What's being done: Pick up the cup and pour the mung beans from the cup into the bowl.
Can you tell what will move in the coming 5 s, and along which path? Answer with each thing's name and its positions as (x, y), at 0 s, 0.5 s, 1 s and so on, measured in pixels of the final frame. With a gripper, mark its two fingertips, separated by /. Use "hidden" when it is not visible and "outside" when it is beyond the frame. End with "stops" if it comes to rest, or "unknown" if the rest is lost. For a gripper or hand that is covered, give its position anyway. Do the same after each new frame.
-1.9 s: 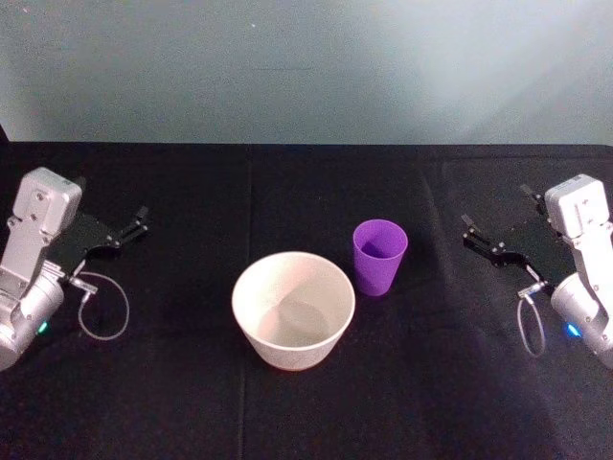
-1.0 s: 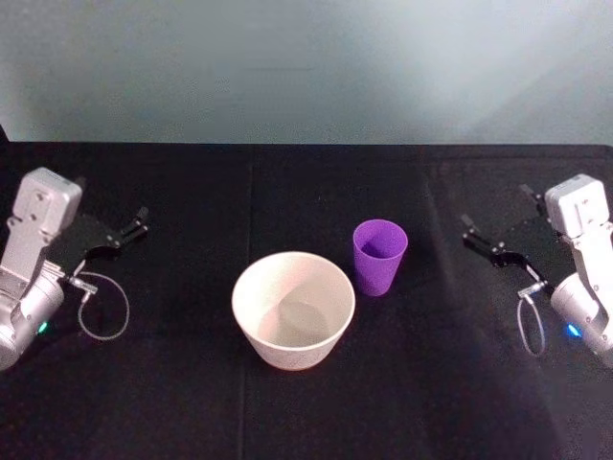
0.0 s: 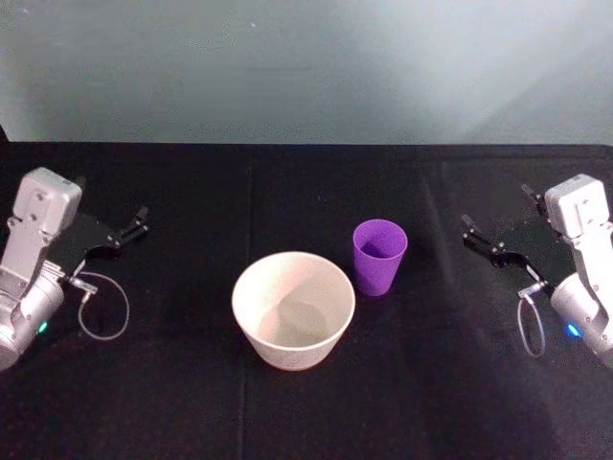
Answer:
robot's right gripper: (466, 223)/(521, 193) (466, 223)/(521, 193) (466, 223)/(521, 193) (466, 223)/(521, 193) (466, 223)/(521, 193) (456, 248)/(510, 216) (414, 280)/(464, 245) (378, 288)/(425, 254) (357, 275)/(403, 244) (350, 265)/(395, 237) (346, 259)/(392, 231)

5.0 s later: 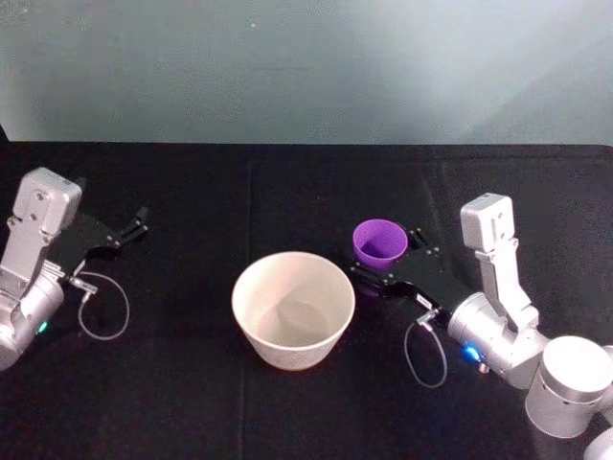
purple plastic cup: (378, 256) (378, 255) (378, 255) (377, 254) (386, 234) (395, 214) stops
robot's right gripper: (346, 259)/(392, 231) (345, 259)/(390, 231) (346, 261)/(391, 234) (350, 255)/(384, 234) (356, 232)/(391, 210) (365, 215)/(401, 192) stops

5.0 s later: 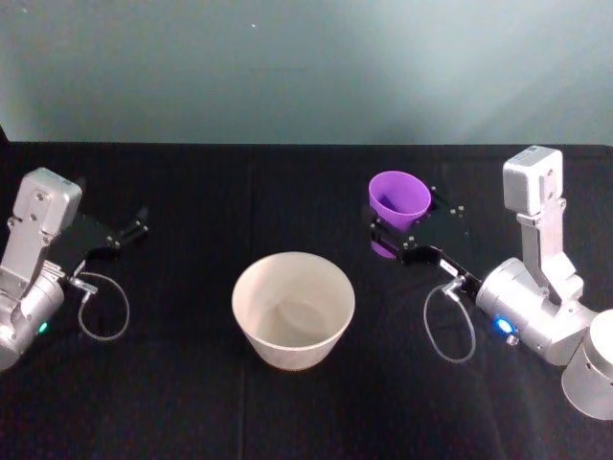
purple plastic cup: (396, 212) (396, 212) (396, 212) (396, 212) (395, 212) (395, 212) (387, 212) (369, 214) (351, 216) (346, 227) (342, 237)
robot's right gripper: (366, 214)/(402, 191) (366, 214)/(402, 191) (366, 214)/(402, 191) (366, 214)/(402, 191) (366, 214)/(402, 191) (366, 214)/(402, 191) (361, 220)/(398, 189) (340, 231)/(370, 190) (331, 238)/(353, 191) (327, 246)/(341, 198) (322, 256)/(330, 209)

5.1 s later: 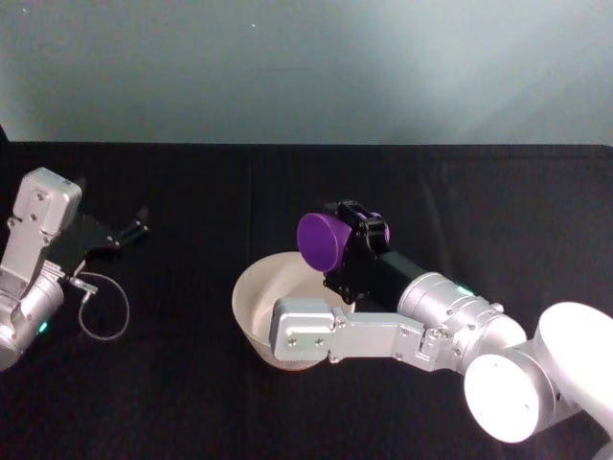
purple plastic cup: (341, 240) (336, 246) (334, 250) (333, 252) (332, 254) (331, 254) stops
mung beans: hidden (330, 262) (328, 264) (324, 267) (319, 271) (315, 275) (311, 283) (307, 293) (304, 300) (300, 306) (297, 312)
robot's right gripper: (321, 258)/(328, 211) (319, 266)/(320, 221) (320, 269)/(316, 226) (320, 269)/(313, 228) (320, 271)/(311, 231) (320, 272)/(310, 233) (319, 271)/(307, 232) (318, 271)/(306, 232) (317, 273)/(305, 234) (316, 271)/(303, 233) (314, 270)/(300, 233)

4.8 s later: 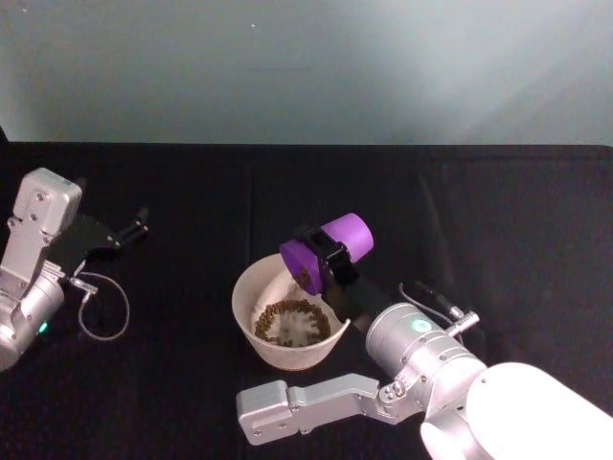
purple plastic cup: (326, 253) (327, 252) (327, 253) (326, 255) (326, 253) (326, 254) (322, 252) (320, 253) (337, 240) (353, 227) (370, 214)
mung beans: (298, 310) (295, 314) (294, 317) stops
robot's right gripper: (315, 271)/(301, 233) (317, 270)/(302, 233) (320, 269)/(303, 233) (318, 272)/(300, 237) (319, 270)/(299, 237) (323, 267)/(297, 239) (323, 266)/(288, 248) (325, 265)/(285, 253) (323, 266)/(292, 241) (337, 240)/(330, 200) (352, 230)/(371, 186)

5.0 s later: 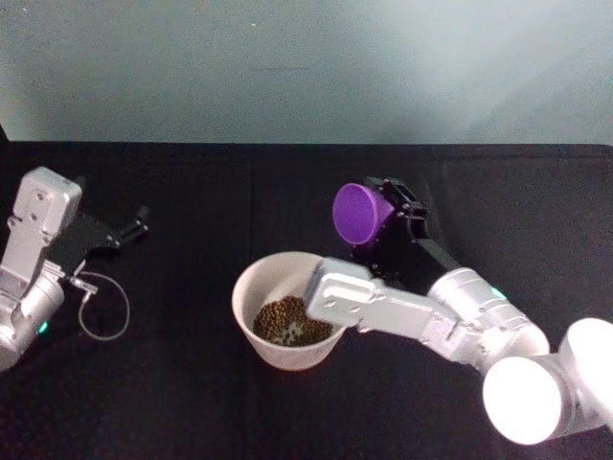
purple plastic cup: (370, 214) (382, 218) (395, 222) (396, 230) (394, 237) (392, 245) stops
robot's right gripper: (352, 230)/(371, 186) (374, 223)/(410, 188) (370, 221)/(407, 199) (365, 228)/(401, 211) (364, 239)/(399, 222) (364, 244)/(398, 226) (360, 241)/(406, 217) (376, 205)/(428, 180) (426, 176)/(485, 150) (455, 202)/(509, 176) (456, 228)/(510, 206)

